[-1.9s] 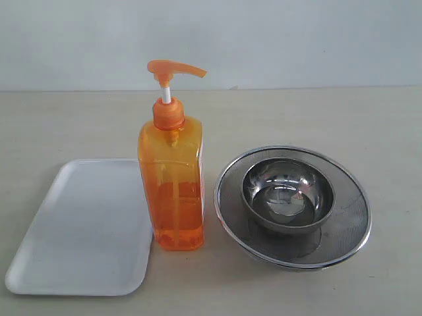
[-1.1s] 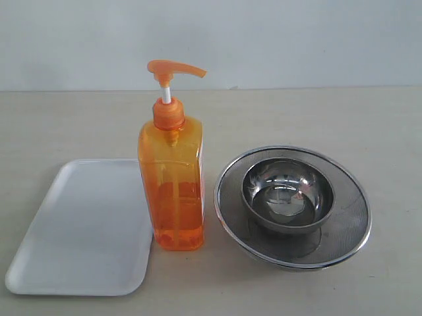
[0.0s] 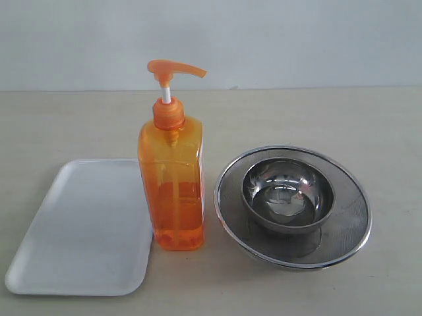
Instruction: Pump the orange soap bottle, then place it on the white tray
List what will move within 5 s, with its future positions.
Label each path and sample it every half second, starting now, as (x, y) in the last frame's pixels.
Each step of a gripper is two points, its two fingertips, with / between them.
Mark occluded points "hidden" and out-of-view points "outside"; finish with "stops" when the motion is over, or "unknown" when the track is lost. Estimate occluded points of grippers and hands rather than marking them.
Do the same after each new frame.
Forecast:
robot's left gripper: outside outside outside outside (34, 162)/(36, 162) (80, 235)/(81, 237) (76, 249)/(78, 250) (52, 32)/(54, 33) outside (33, 3)/(37, 3) (99, 181)/(102, 182)

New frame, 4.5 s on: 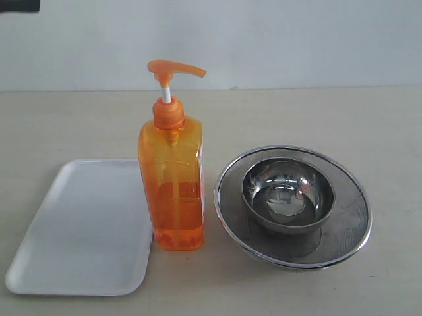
orange soap pump bottle: (173, 169) (173, 169) (173, 169) (173, 169) (173, 169) (173, 169) (174, 168) (181, 166) (186, 164) (191, 163) (195, 161)
steel mesh strainer: (293, 207) (293, 207) (293, 207) (293, 207) (293, 207) (293, 207) (293, 207) (294, 207) (296, 208) (301, 208) (305, 209)
small steel bowl: (288, 196) (288, 196) (288, 196) (288, 196) (288, 196) (288, 196) (288, 196) (289, 196) (291, 196) (295, 196) (299, 196)
robot's left gripper: (33, 3)/(37, 3) (99, 181)/(102, 182) (147, 246)/(149, 248) (147, 211)/(190, 239) (132, 217)/(189, 246) (135, 195)/(194, 224) (126, 170)/(188, 198) (145, 163)/(207, 193) (137, 155)/(201, 176) (158, 134)/(223, 157) (164, 144)/(226, 169)

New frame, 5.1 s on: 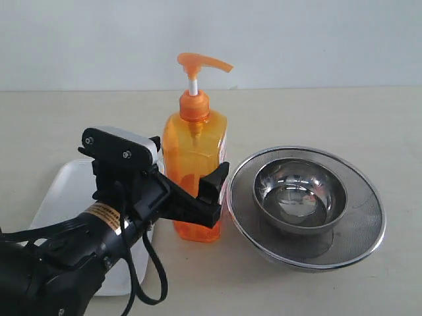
orange soap pump bottle: (195, 161) (193, 159) (192, 158) (190, 157) (187, 155) (187, 155) (187, 154) (186, 153) (188, 153) (197, 149) (201, 146)
robot's left gripper: (159, 141)/(222, 165) (158, 113)/(222, 128) (160, 121)/(223, 136) (165, 127)/(218, 140) (169, 128)/(214, 139) (169, 127)/(213, 139) (168, 127)/(212, 139) (170, 124)/(212, 144) (166, 125)/(209, 145) (177, 124)/(222, 143) (184, 119)/(229, 135)

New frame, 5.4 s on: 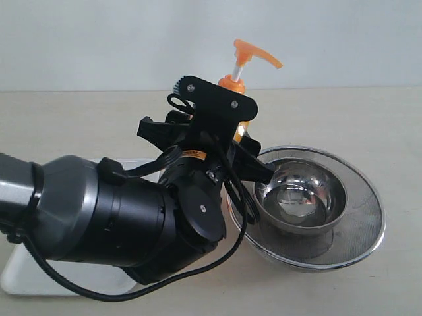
orange soap pump bottle: (212, 144) (201, 145) (210, 154) (210, 154) (210, 154) (210, 150) (212, 147) (215, 146) (214, 142) (223, 141) (226, 140)
robot's left gripper: (193, 119)/(238, 136) (199, 118)/(242, 138) (194, 124)/(238, 144) (197, 125)/(243, 143) (197, 125)/(243, 143) (199, 126)/(245, 144) (194, 116)/(237, 135) (202, 117)/(245, 138) (200, 111)/(242, 131) (215, 109)/(254, 133) (215, 109)/(254, 133)
robot's right gripper: outside outside outside (396, 40)/(396, 40) (332, 17)/(332, 17) (287, 27)/(287, 27) (286, 27)/(286, 27) (348, 62)/(348, 62) (339, 37)/(339, 37) (308, 24)/(308, 24) (283, 26)/(283, 26)

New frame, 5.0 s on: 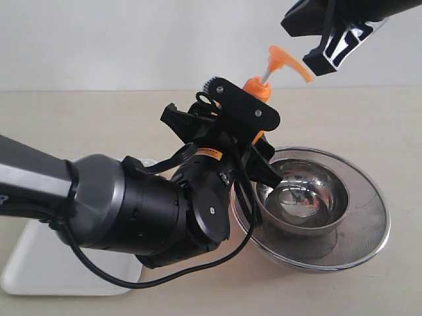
robot's right gripper: (285, 24)/(285, 24) (273, 36)/(273, 36) (272, 45)/(272, 45) (267, 48)/(267, 48) (267, 50)/(267, 50) (268, 55)/(268, 55) (267, 56)/(267, 56) (267, 57)/(267, 57) (268, 50)/(268, 50) outside (274, 32)/(274, 32)

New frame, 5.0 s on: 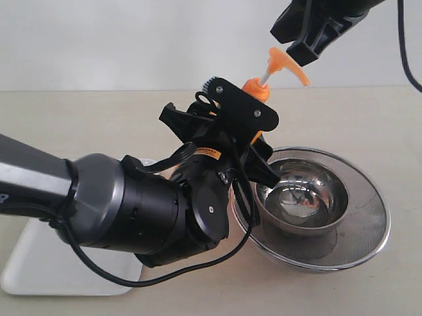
orange soap pump bottle: (223, 140) (220, 139) (218, 138) (216, 139) (216, 139) (215, 139) (221, 140) (222, 140) (223, 139) (215, 133) (137, 73)
robot's left gripper: (214, 109)/(253, 133) (213, 109)/(252, 133) (212, 109)/(251, 132) (212, 109)/(251, 132) (212, 108)/(251, 132) (212, 108)/(251, 133) (213, 109)/(253, 133) (213, 109)/(253, 132) (213, 109)/(253, 132) (203, 108)/(246, 126) (114, 20)/(174, 27)
robot's right gripper: (274, 32)/(274, 32) (267, 47)/(267, 47) (266, 52)/(266, 52) (267, 56)/(267, 56) (267, 61)/(267, 61) (267, 62)/(267, 62) outside outside stops

